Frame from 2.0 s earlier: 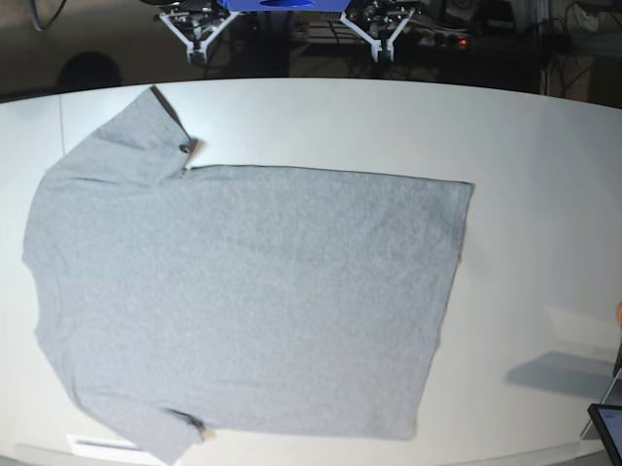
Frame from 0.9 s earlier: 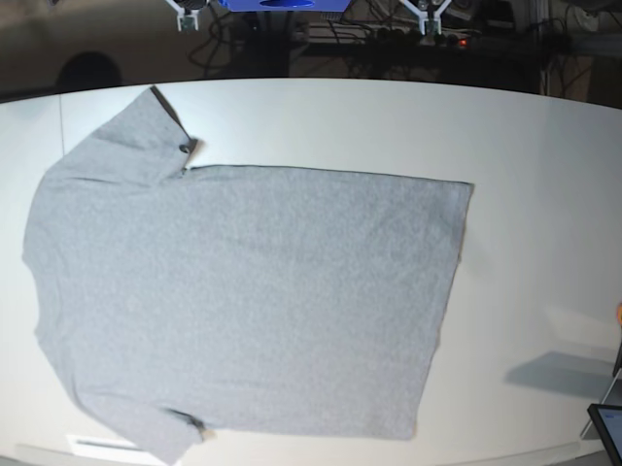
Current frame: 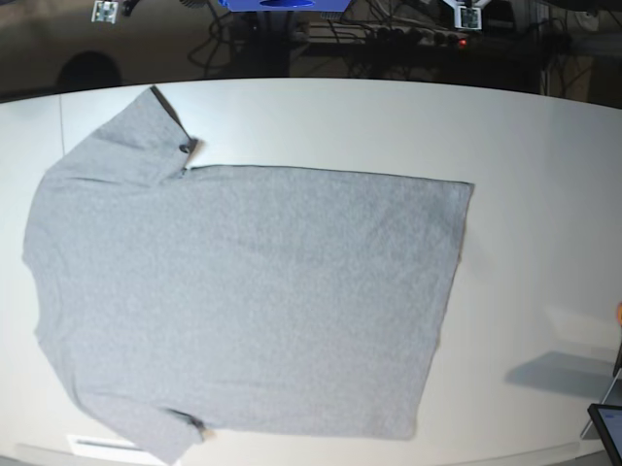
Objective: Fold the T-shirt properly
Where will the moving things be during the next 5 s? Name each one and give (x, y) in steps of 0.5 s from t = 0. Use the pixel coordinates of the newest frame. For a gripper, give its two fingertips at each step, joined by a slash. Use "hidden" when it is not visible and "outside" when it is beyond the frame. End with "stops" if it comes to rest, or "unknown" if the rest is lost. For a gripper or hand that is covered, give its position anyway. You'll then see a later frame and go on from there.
left gripper: (112, 37)/(117, 37) (99, 60)/(105, 60) (97, 93)/(103, 93) (111, 113)/(117, 98) (131, 122)/(136, 68) (146, 132)/(144, 81) (147, 124)/(146, 87) (145, 127)/(147, 102) (145, 123)/(149, 113) stops
right gripper: (460, 46)/(465, 46) (481, 71)/(487, 71) (518, 109)/(523, 109) (534, 128)/(539, 128) (535, 129)/(539, 129) (535, 129)/(539, 129) (535, 129)/(539, 129) (533, 125)/(537, 125) (532, 153)/(550, 147) (515, 188)/(549, 173) (485, 205)/(517, 187)

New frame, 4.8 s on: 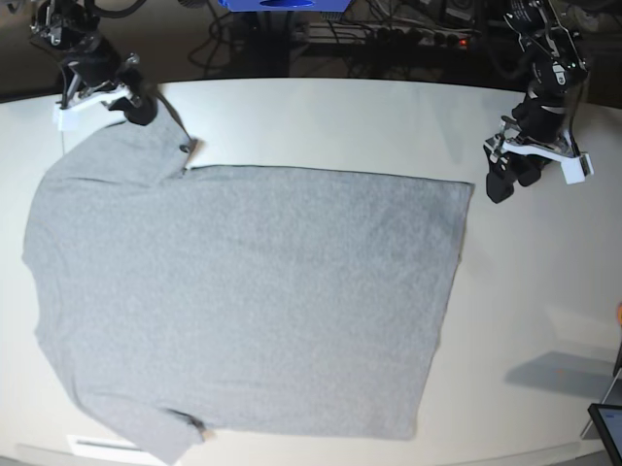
grey T-shirt: (236, 284) (236, 284) (236, 284) (236, 284) (236, 284) (238, 285) (239, 288) (241, 295) (240, 304) (238, 314) (237, 323)
left gripper: (144, 123)/(148, 116) (144, 123)/(148, 115) (144, 122)/(148, 115) (144, 122)/(148, 115) (144, 122)/(148, 115) (140, 132)/(144, 125) (137, 156)/(142, 148) (129, 194)/(135, 186) (112, 229)/(118, 221) (92, 262)/(98, 255) (80, 289)/(86, 283)
right gripper: (496, 201)/(528, 184) (469, 210)/(501, 191) (442, 219)/(474, 197) (442, 211)/(465, 196) (449, 200)/(460, 194) (450, 193)/(457, 189) (446, 186)/(453, 182) (451, 205)/(457, 201) (453, 222)/(460, 218) (455, 237)/(461, 234) (455, 253)/(462, 251)

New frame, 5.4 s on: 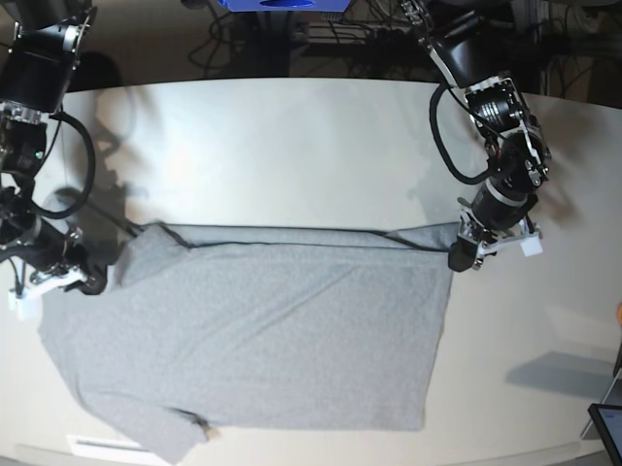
left gripper: (94, 293)/(99, 286) (99, 310)/(104, 303) (102, 316)/(107, 309) (109, 324)/(115, 317) (111, 322)/(124, 317) (106, 313)/(127, 310) (100, 303)/(131, 304) (76, 285)/(129, 289) (62, 269)/(126, 276) (61, 260)/(124, 268) (61, 255)/(121, 264)
right gripper: (454, 269)/(461, 267) (440, 288)/(447, 286) (438, 293)/(445, 291) (434, 294)/(442, 292) (434, 298)/(448, 295) (436, 305)/(458, 299) (437, 312)/(468, 304) (437, 297)/(463, 294) (437, 287)/(460, 287) (438, 283)/(459, 281) (435, 270)/(457, 269)

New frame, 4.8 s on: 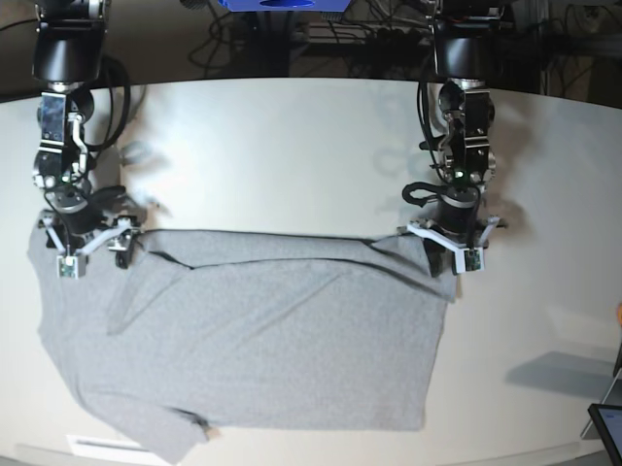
grey T-shirt: (236, 329) (237, 326) (239, 311) (240, 293) (240, 293) (240, 293) (244, 287) (251, 268) (255, 246) (255, 241) (256, 240)
left gripper: (62, 258)/(122, 267) (60, 250)/(120, 260) (61, 228)/(121, 238) (63, 198)/(125, 209) (63, 198)/(125, 209) (63, 198)/(125, 209) (62, 195)/(126, 206) (61, 180)/(128, 191) (61, 156)/(132, 165) (59, 151)/(132, 160) (52, 161)/(129, 172)
right gripper: (435, 276)/(457, 275) (435, 262)/(458, 261) (442, 231)/(464, 232) (450, 188)/(470, 192) (462, 245)/(484, 246) (426, 259)/(495, 252) (422, 228)/(488, 224) (434, 197)/(499, 195) (441, 171)/(507, 170) (444, 171)/(510, 171) (444, 183)/(512, 182)

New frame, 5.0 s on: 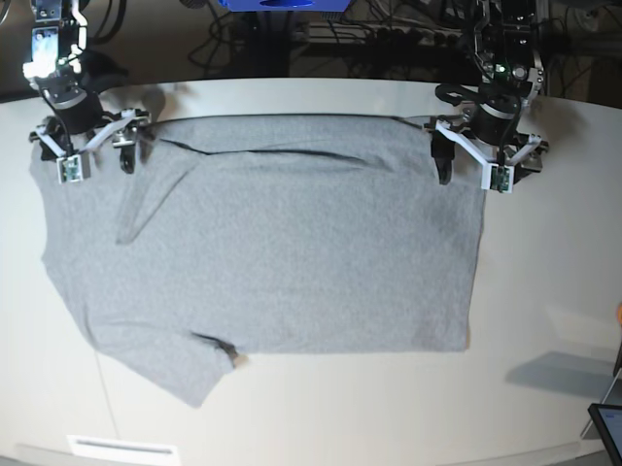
left gripper: (52, 162)/(128, 173) (89, 145)/(136, 153) (140, 143)/(159, 143) (149, 147)/(178, 139) (143, 154)/(179, 142) (144, 156)/(177, 146) (150, 156)/(171, 150) (159, 165)/(169, 164) (171, 175)/(179, 173) (186, 189)/(196, 185) (169, 195)/(185, 190)
right gripper: (444, 183)/(512, 183) (477, 163)/(509, 159) (509, 144)/(521, 144) (522, 136)/(534, 136) (527, 132)/(538, 132) (527, 133)/(538, 133) (527, 134)/(538, 134) (526, 132)/(538, 132) (524, 125)/(535, 125) (524, 124)/(535, 124) (519, 136)/(530, 136)

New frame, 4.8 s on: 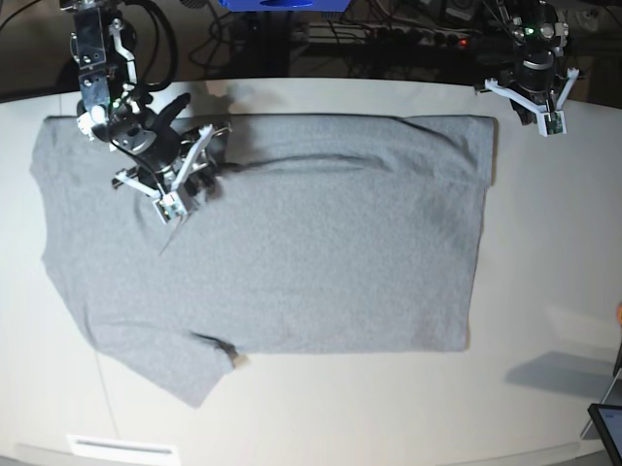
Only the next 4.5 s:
left gripper: (192, 196)/(210, 189) (142, 193)/(156, 191) (93, 190)/(105, 192) (82, 165)/(91, 167) (71, 153)/(79, 154) (65, 158)/(73, 159) (60, 176)/(69, 177) (51, 221)/(63, 225) (51, 303)/(65, 308) (71, 344)/(88, 344)
right gripper: (524, 124)/(535, 124) (513, 149)/(525, 149) (497, 178)/(508, 176) (470, 155)/(480, 155) (458, 143)/(467, 145) (467, 142)/(476, 144) (483, 149)/(493, 150) (516, 189)/(528, 190) (549, 259)/(563, 261) (523, 302)/(537, 305)

